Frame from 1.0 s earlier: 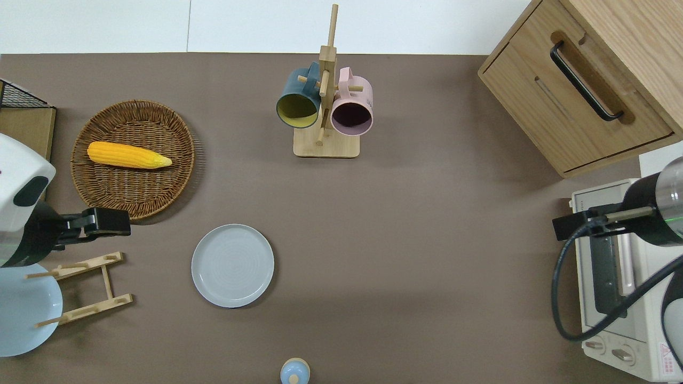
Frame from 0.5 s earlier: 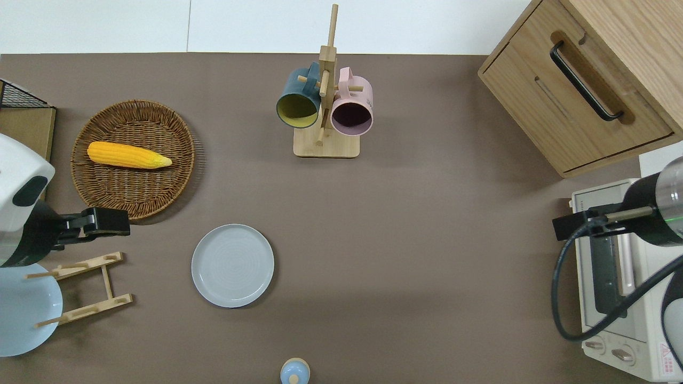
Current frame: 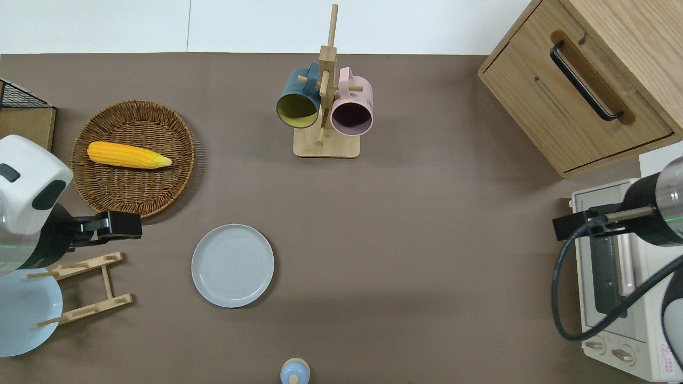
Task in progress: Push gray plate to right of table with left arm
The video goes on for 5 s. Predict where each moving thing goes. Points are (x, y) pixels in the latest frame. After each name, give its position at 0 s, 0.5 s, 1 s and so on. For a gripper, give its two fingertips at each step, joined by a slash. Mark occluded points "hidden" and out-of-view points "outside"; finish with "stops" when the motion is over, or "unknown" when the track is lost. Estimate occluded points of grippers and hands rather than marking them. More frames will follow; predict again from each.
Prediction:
gray plate: (233, 266) (233, 266) (233, 266) (233, 266) (233, 266) (233, 266) (233, 266) (233, 264) (232, 258) (243, 256) (262, 258)
left gripper: (141, 221)/(141, 230) (146, 223)/(146, 232) (154, 225)/(154, 234) (162, 227)/(162, 236) (172, 230)/(172, 239) (185, 236)/(185, 244) (196, 241)/(196, 249) (203, 245)/(203, 253) (205, 250)/(205, 257) (218, 253)/(218, 259) (237, 255)/(237, 262)

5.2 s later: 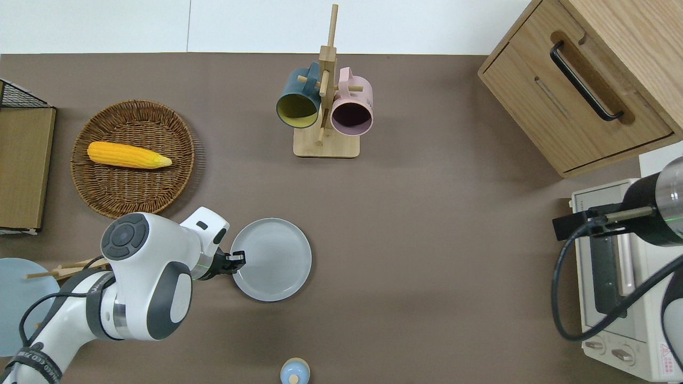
gray plate: (270, 259) (302, 262) (320, 266) (345, 271) (370, 276) (397, 279) (409, 277) stops
left gripper: (244, 256)/(244, 262) (278, 259)/(278, 266) (297, 265)/(298, 271) (324, 272)/(325, 278) (351, 279)/(353, 286) (379, 284)/(381, 290) (394, 282)/(396, 289) (396, 280)/(398, 287) (389, 277)/(391, 284) (347, 261)/(348, 269) (267, 237)/(267, 245)

